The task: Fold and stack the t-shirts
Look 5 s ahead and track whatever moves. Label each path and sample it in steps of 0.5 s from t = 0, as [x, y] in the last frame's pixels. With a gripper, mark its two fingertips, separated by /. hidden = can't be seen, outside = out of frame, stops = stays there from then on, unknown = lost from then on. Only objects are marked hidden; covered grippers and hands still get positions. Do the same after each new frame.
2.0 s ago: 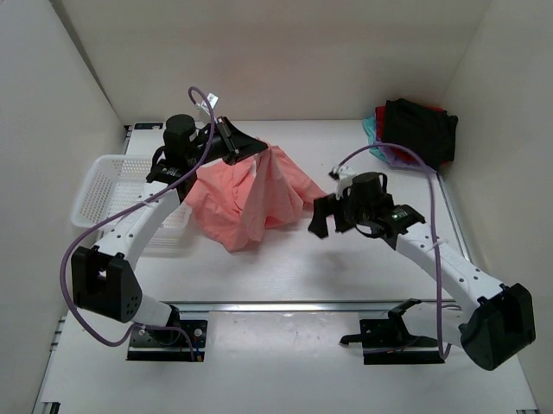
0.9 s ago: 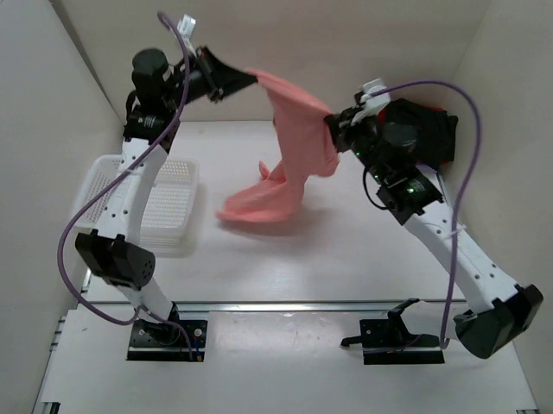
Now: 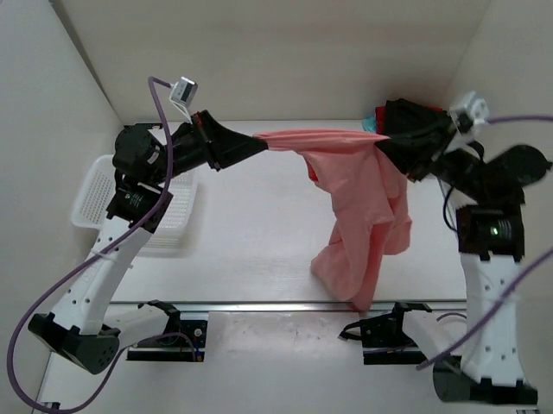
salmon pink t-shirt: [361, 205] [321, 178] [355, 184] [317, 201] [277, 209] [275, 207] [274, 207] [286, 195] [308, 186] [311, 215] [298, 199]
robot's left gripper: [265, 141]/[265, 141] [261, 93]/[261, 93] [275, 117]/[275, 117] [250, 116]/[250, 116] [245, 125]/[245, 125] [241, 122]/[241, 122] [239, 131]/[239, 131] [235, 130]/[235, 130] [205, 97]/[205, 97] [182, 117]/[182, 117] [222, 124]/[227, 119]
robot's right gripper: [374, 134]/[376, 132] [333, 99]/[334, 98] [371, 123]/[372, 121] [339, 96]/[341, 93] [348, 130]/[358, 130] [292, 242]/[305, 238] [296, 262]/[308, 259] [300, 248]/[302, 248] [404, 132]/[407, 132] [483, 119]/[487, 119] [404, 116]/[411, 117]

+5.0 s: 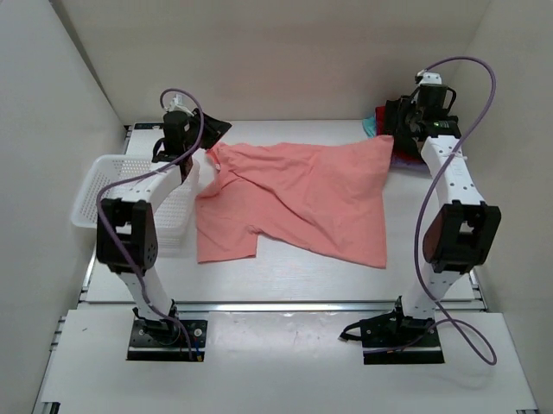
salmon pink t-shirt: [298, 198] [294, 197] [294, 197] [294, 197] [294, 197] [296, 189] [300, 173] [297, 180] [284, 217] [307, 114] [303, 144]
robot's left gripper: [226, 128]/[229, 123] [233, 159]/[233, 159] [209, 233]/[220, 227] [198, 260]/[212, 256] [209, 253]/[209, 253] [219, 231]/[219, 231] [209, 133]/[209, 133] [161, 95]/[161, 95] [220, 89]/[220, 89] [199, 42]/[199, 42] [233, 188]/[233, 188]
robot's right gripper: [399, 124]/[410, 126] [389, 183]/[410, 188] [372, 222]/[394, 227] [368, 223]/[391, 229] [362, 244]/[387, 249] [376, 260]/[378, 261] [398, 163]/[401, 164] [460, 130]/[464, 131] [395, 137]/[398, 138] [417, 77]/[420, 77] [395, 182]/[397, 183]

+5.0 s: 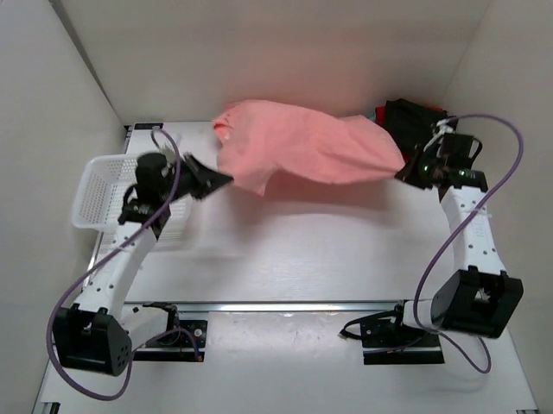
salmon pink t-shirt: [302, 145] [294, 212] [292, 228] [292, 226] [292, 226] [292, 226] [292, 226] [292, 226] [292, 226] [295, 229] [297, 230]
robot's left gripper: [232, 177]/[232, 177] [231, 238]/[231, 238] [223, 232]/[223, 232] [217, 219]/[217, 219] [219, 200]/[221, 197] [227, 247]/[229, 245] [222, 276]/[224, 275] [215, 269]/[217, 268] [207, 270]/[207, 270] [206, 270]/[206, 270] [219, 239]/[219, 239]
robot's right gripper: [397, 175]/[399, 176] [389, 257]/[391, 258] [389, 253]/[392, 255] [386, 235]/[391, 239] [387, 224]/[402, 230] [391, 251]/[405, 257] [397, 262]/[399, 263] [393, 250]/[408, 257] [398, 258]/[400, 259] [405, 271]/[408, 272] [412, 238]/[429, 243]

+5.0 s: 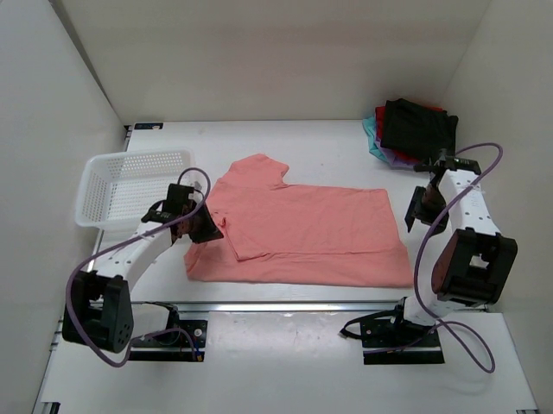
robot's left gripper: [222, 235]/[222, 235] [229, 160]/[231, 159] [231, 162]/[240, 159] [238, 167]/[238, 167] [234, 169]/[234, 169] [228, 157]/[228, 157] [227, 158]/[232, 156] [225, 170]/[236, 167] [225, 170]/[236, 168] [240, 173]/[240, 173] [233, 165]/[233, 165]
robot's right gripper: [412, 231]/[428, 237] [398, 208]/[411, 213] [399, 207]/[412, 212] [384, 205]/[398, 212] [378, 192]/[384, 197] [383, 182]/[385, 183] [379, 185]/[381, 186] [379, 187]/[381, 188] [379, 186]/[381, 187] [382, 186]/[383, 187] [385, 183]/[387, 184]

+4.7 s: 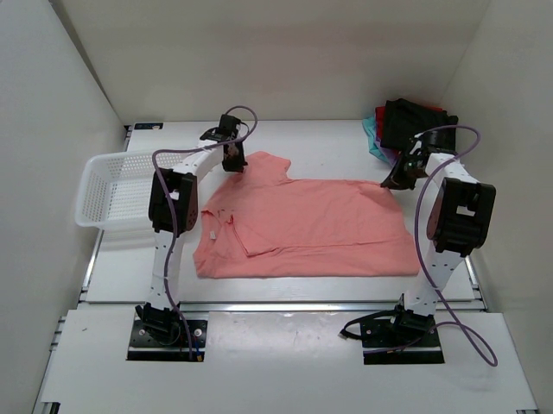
salmon pink t-shirt: [302, 224] [304, 227] [305, 231] [306, 243] [306, 245] stops
robot's left gripper: [241, 171]/[241, 171] [229, 165]/[229, 165] [225, 185]/[225, 185] [219, 219]/[219, 219] [211, 235]/[217, 233] [213, 217]/[219, 214] [229, 215]/[232, 213] [233, 215]/[235, 214] [235, 219]/[235, 219] [235, 225]/[235, 225] [237, 226]/[238, 226]
robot's right gripper: [383, 186]/[385, 187] [384, 186]/[386, 187] [391, 198]/[393, 199] [396, 214]/[398, 215] [400, 226]/[411, 233] [404, 220]/[410, 223] [391, 213]/[398, 215] [388, 219]/[396, 221] [400, 215]/[402, 215] [410, 234]/[414, 236] [395, 217]/[408, 221]

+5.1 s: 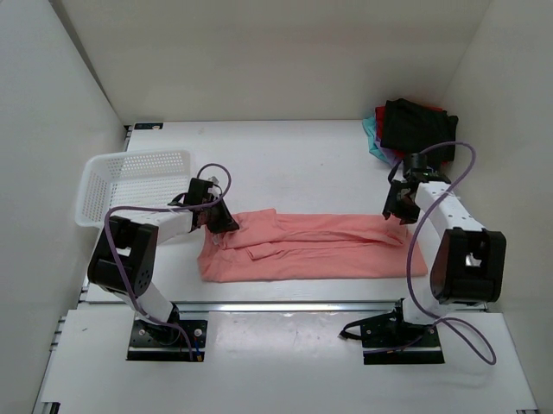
salmon pink t-shirt: [310, 247] [310, 247] [311, 247] [313, 251] [313, 252] [313, 252] [322, 218] [320, 208] [325, 209] [325, 207] [316, 203]
robot's left gripper: [238, 227]/[238, 226] [237, 228]/[238, 227] [236, 228]/[236, 228] [235, 229]/[235, 229] [237, 231]/[237, 231] [252, 251]/[252, 251] [273, 179]/[273, 179] [280, 160]/[280, 160] [282, 156]/[282, 156] [281, 190]/[281, 190] [284, 148]/[285, 148]
robot's right gripper: [389, 218]/[402, 222] [394, 230]/[396, 230] [425, 231]/[427, 231] [437, 242]/[440, 243] [431, 231]/[433, 232] [389, 231]/[391, 231] [383, 243]/[386, 244] [328, 264]/[330, 264] [369, 226]/[371, 227] [368, 252]/[370, 252] [329, 266]/[331, 266]

